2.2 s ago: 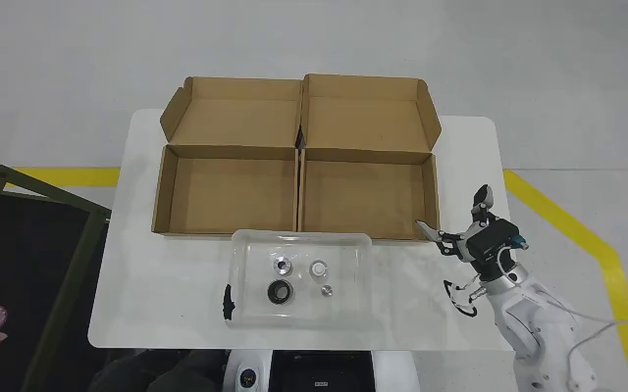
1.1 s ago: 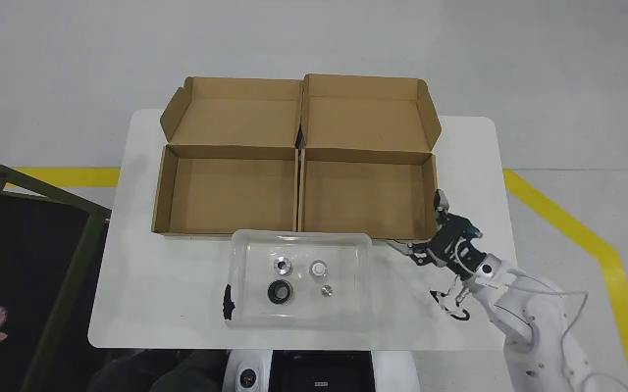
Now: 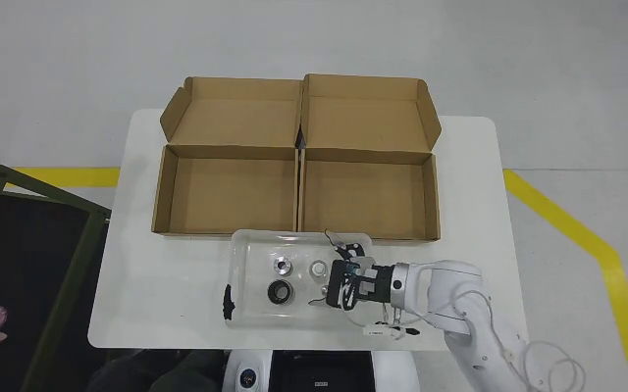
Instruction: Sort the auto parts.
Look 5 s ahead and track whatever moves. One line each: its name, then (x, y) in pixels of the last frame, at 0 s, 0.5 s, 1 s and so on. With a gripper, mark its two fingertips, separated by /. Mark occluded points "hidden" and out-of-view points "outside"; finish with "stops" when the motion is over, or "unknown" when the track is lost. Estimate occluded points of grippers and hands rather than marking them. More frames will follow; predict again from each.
small white bottle: (318, 269) (318, 269) (318, 269) (318, 269) (312, 268) (306, 263) (305, 244) (314, 218) (329, 184) (334, 173) (337, 169)
robot's right gripper: (311, 306)/(324, 233) (305, 314)/(313, 244) (305, 304)/(313, 246) (308, 287)/(314, 253) (302, 278)/(304, 259) (298, 275)/(299, 253) (293, 255)/(295, 231) (303, 229)/(308, 204) (318, 186)/(328, 166) (322, 177)/(331, 162) (327, 170)/(336, 156)

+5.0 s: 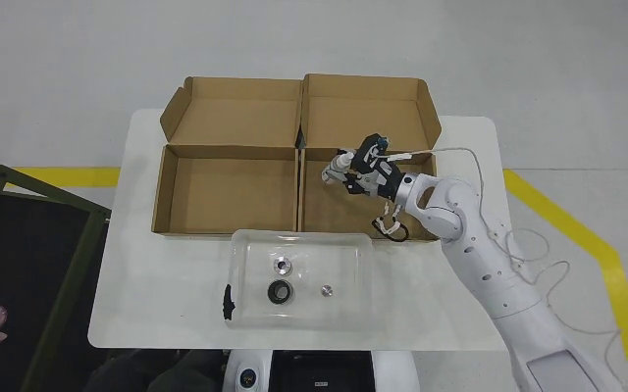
small white bottle: (337, 169) (328, 174) stops
robot's right gripper: (327, 170)/(336, 156) (319, 175)/(328, 162) (311, 185)/(334, 151) (308, 194)/(334, 143) (306, 238)/(331, 174) (310, 285)/(327, 213) (307, 313)/(318, 242) (319, 314)/(330, 248) (324, 313)/(332, 252) (323, 312)/(327, 263) (323, 298)/(324, 281)

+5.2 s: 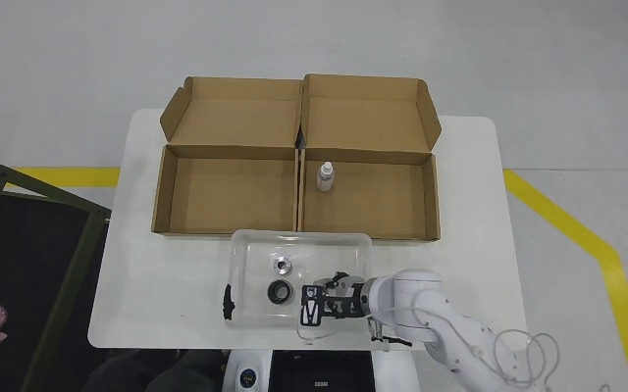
small metal fitting: hidden hidden (288, 283) (278, 268) (294, 241) (316, 220) (339, 201) (353, 189) hidden hidden hidden
robot's right gripper: (319, 296)/(319, 288) (304, 297)/(304, 288) (287, 291)/(287, 281) (273, 275)/(273, 264) (293, 247)/(295, 236) (313, 222)/(315, 212) (336, 201)/(339, 192) (347, 191)/(350, 184) (348, 188)/(351, 182) (344, 191)/(350, 180) (340, 191)/(351, 170)

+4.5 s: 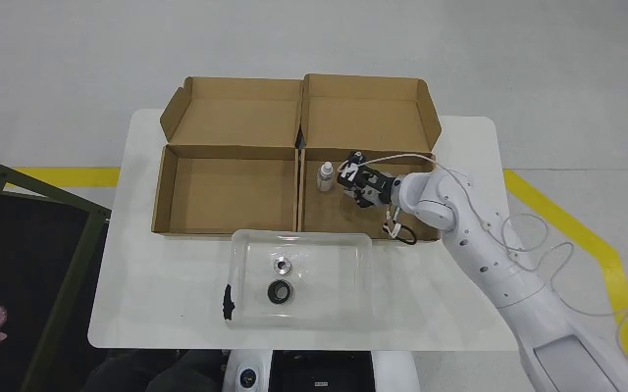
robot's right gripper: (344, 191)/(350, 180) (340, 191)/(351, 170) (321, 218)/(329, 189) (280, 270)/(281, 239) (277, 272)/(279, 244) (282, 271)/(285, 245) (278, 277)/(280, 251) (277, 278)/(279, 250) (277, 274)/(278, 253) (266, 274)/(267, 254) (254, 273)/(254, 250)

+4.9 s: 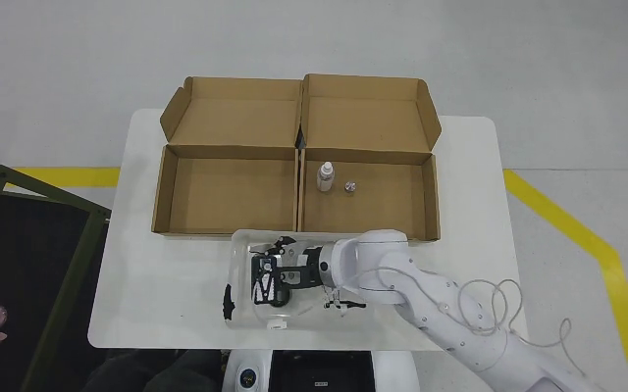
silver metal bushing: hidden (258, 247) (257, 227) (256, 208) (256, 194) hidden hidden hidden hidden hidden (270, 179)
robot's right gripper: (256, 273)/(256, 250) (252, 258)/(254, 233) (255, 237)/(259, 210) (248, 218)/(253, 193) (249, 192)/(257, 172) (253, 182)/(261, 165) (259, 183)/(266, 167) (259, 185)/(266, 167) (246, 185)/(255, 159) (233, 209)/(239, 179) (244, 247)/(249, 212)

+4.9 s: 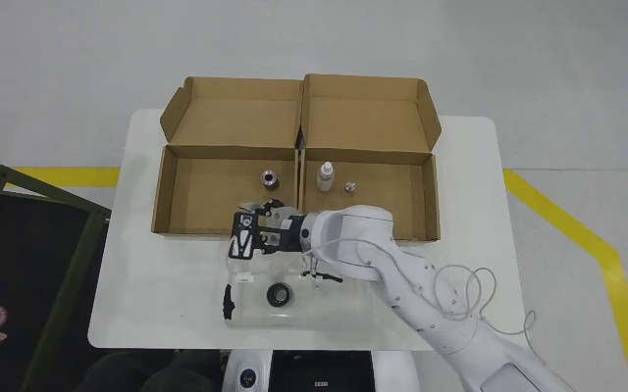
black bearing ring: (279, 295) hidden hidden (279, 295) (278, 295) (278, 294) (269, 284) (260, 274) (255, 258) (256, 232) (257, 202)
robot's right gripper: (241, 239)/(246, 204) (254, 282)/(257, 244) (267, 303)/(269, 266) (273, 314)/(274, 270) (277, 314)/(277, 267) (269, 306)/(268, 275) (262, 300)/(261, 271) (253, 293)/(252, 263) (249, 273)/(249, 242) (250, 246)/(253, 215) (250, 217)/(255, 189)

